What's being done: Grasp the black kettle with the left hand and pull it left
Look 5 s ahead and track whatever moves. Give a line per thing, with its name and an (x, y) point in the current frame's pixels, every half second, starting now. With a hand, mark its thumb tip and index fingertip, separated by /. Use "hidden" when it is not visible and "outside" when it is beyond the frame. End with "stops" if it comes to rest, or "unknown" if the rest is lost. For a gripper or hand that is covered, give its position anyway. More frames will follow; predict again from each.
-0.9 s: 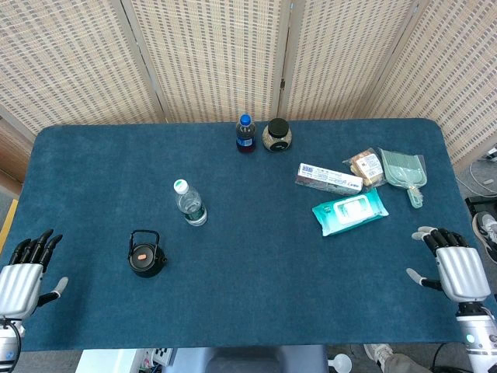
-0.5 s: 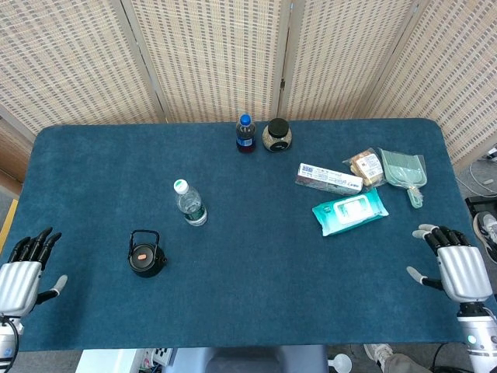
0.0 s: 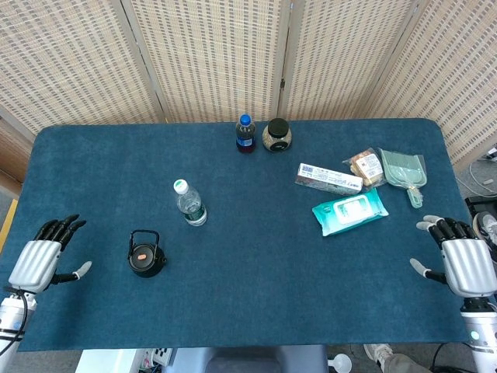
left robot hand: (90, 263)/(85, 222) (114, 248)/(109, 219) (133, 237)/(127, 220) (145, 237)/(136, 227) (154, 242)/(144, 232) (152, 253)/(141, 240) (144, 267)/(133, 249) (144, 274)/(134, 254) (150, 283)/(141, 260) (149, 288)/(140, 266) (149, 289)/(138, 268)
right robot hand: (411, 260)/(417, 225) (412, 261)/(419, 227) (414, 263)/(421, 229) (416, 264)/(423, 230) (418, 265)/(426, 231) (419, 264)/(426, 231) (414, 262)/(420, 227) (406, 258)/(412, 224) stops

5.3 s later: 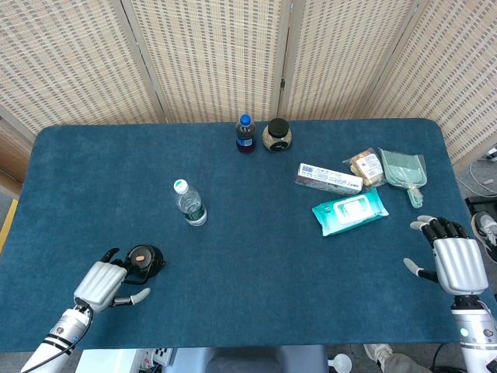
black kettle: (145, 262) (145, 262) (145, 262) (145, 262) (145, 262) (145, 263) (146, 265) (146, 266) (143, 267) (133, 264) (123, 258)
left robot hand: (149, 289)/(137, 270) (151, 291)/(138, 272) (153, 294)/(138, 275) (155, 296)/(140, 277) (157, 297)/(142, 278) (159, 300)/(144, 280) (163, 297)/(147, 280) (163, 283)/(148, 272) (159, 268)/(144, 263) (148, 254)/(134, 256) (132, 242)/(121, 247)

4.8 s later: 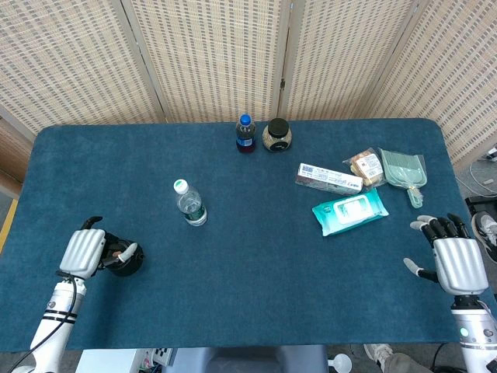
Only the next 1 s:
black kettle: (124, 259) (121, 257) (107, 255)
left robot hand: (136, 244)/(123, 249) (127, 240)/(118, 246) (122, 242)/(113, 245)

